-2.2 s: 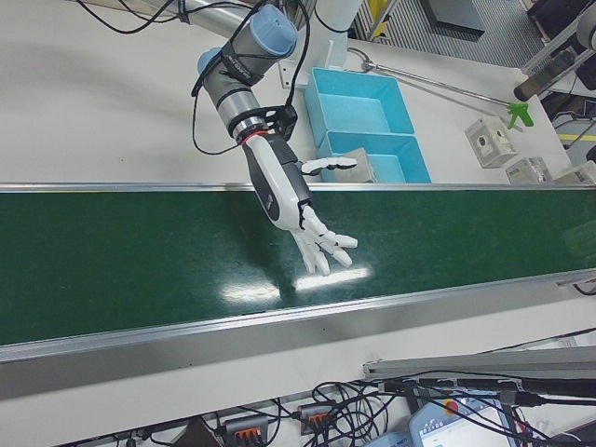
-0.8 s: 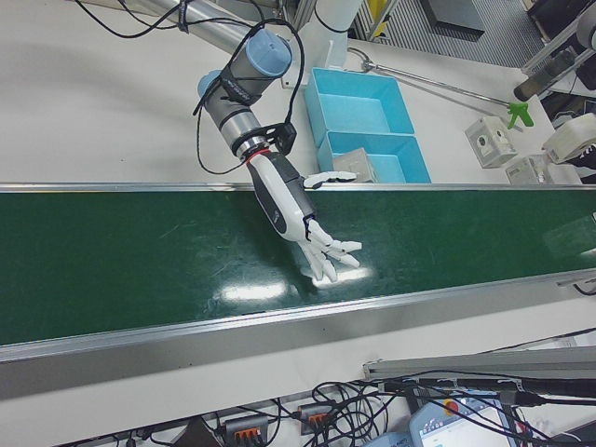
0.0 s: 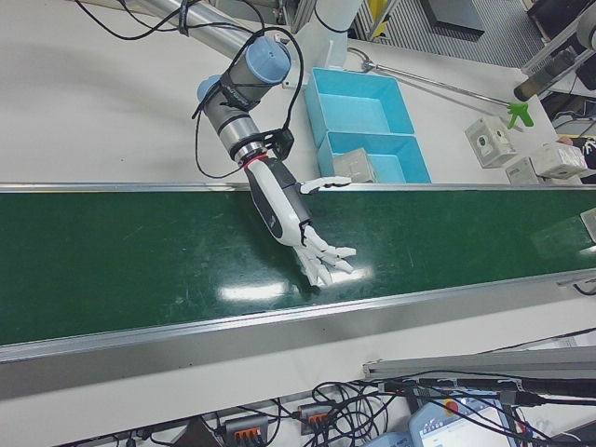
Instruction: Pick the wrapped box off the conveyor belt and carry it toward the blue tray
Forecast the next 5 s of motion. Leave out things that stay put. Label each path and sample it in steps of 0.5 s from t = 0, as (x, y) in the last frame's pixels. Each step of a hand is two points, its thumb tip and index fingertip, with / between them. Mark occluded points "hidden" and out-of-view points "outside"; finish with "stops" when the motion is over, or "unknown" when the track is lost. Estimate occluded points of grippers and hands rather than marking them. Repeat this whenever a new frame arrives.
wrapped beige box: (594, 213) (594, 214) (594, 214) (591, 215) (587, 215) (579, 216) (571, 216) (562, 217) (554, 218) (546, 219) (536, 219)
wrapped beige box: (559, 161) (558, 162) (557, 162) hidden hidden hidden hidden hidden hidden (568, 142) (570, 159)
white five-fingered robot hand: (351, 181)/(355, 251) (350, 181)/(354, 254) (349, 181)/(354, 255) (350, 181)/(354, 255) (350, 181)/(354, 255) (362, 173)/(369, 254) (376, 163)/(386, 253) (381, 168)/(392, 248) (380, 168)/(393, 245) (376, 173)/(387, 252) (375, 175)/(384, 254)
human hand: (562, 169)/(556, 143) (564, 169)/(558, 144) (565, 171)/(560, 149) (563, 177)/(565, 168) (562, 183)/(570, 188) (560, 184)/(570, 190) (559, 183)/(570, 189) (563, 182)/(580, 185) (576, 180)/(592, 180) (557, 169)/(562, 157) (550, 167)/(557, 160)

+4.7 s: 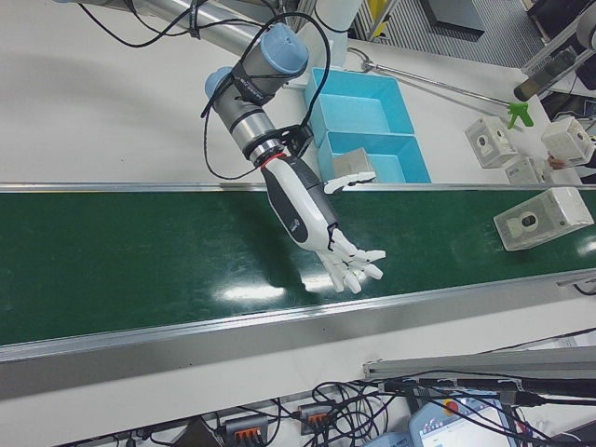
wrapped beige box: (543, 219) (532, 219) (521, 219) (510, 220) (497, 220) (485, 221) (472, 221) (458, 222) (444, 222) (430, 223) (415, 223)
wrapped beige box: (568, 142) (570, 168) (571, 183) stops
white five-fingered robot hand: (375, 175)/(385, 254) (375, 175)/(384, 254) (374, 177)/(383, 255) (374, 179)/(383, 256) (374, 178)/(383, 257) (374, 177)/(384, 257) (374, 178)/(384, 258) (374, 179)/(384, 258) (373, 180)/(382, 261) (372, 182)/(379, 264) (371, 184)/(377, 267)
human hand: (551, 165)/(552, 149) (550, 168)/(559, 166) (548, 170)/(563, 176) stops

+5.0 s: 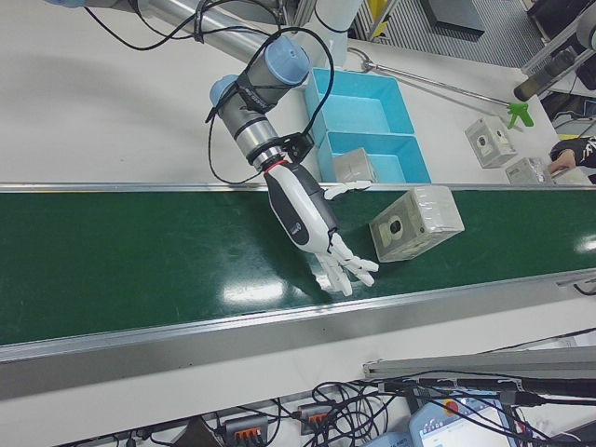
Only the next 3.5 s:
wrapped beige box: (416, 223) (402, 223) (388, 223) (375, 222) (412, 190) (449, 159) (475, 133) (484, 115)
white five-fingered robot hand: (371, 183)/(377, 267) (370, 185)/(377, 267) (369, 187)/(378, 267) (368, 189)/(379, 266) (398, 166)/(416, 228) (428, 144)/(454, 189) (450, 125)/(480, 159) (460, 110)/(492, 142)

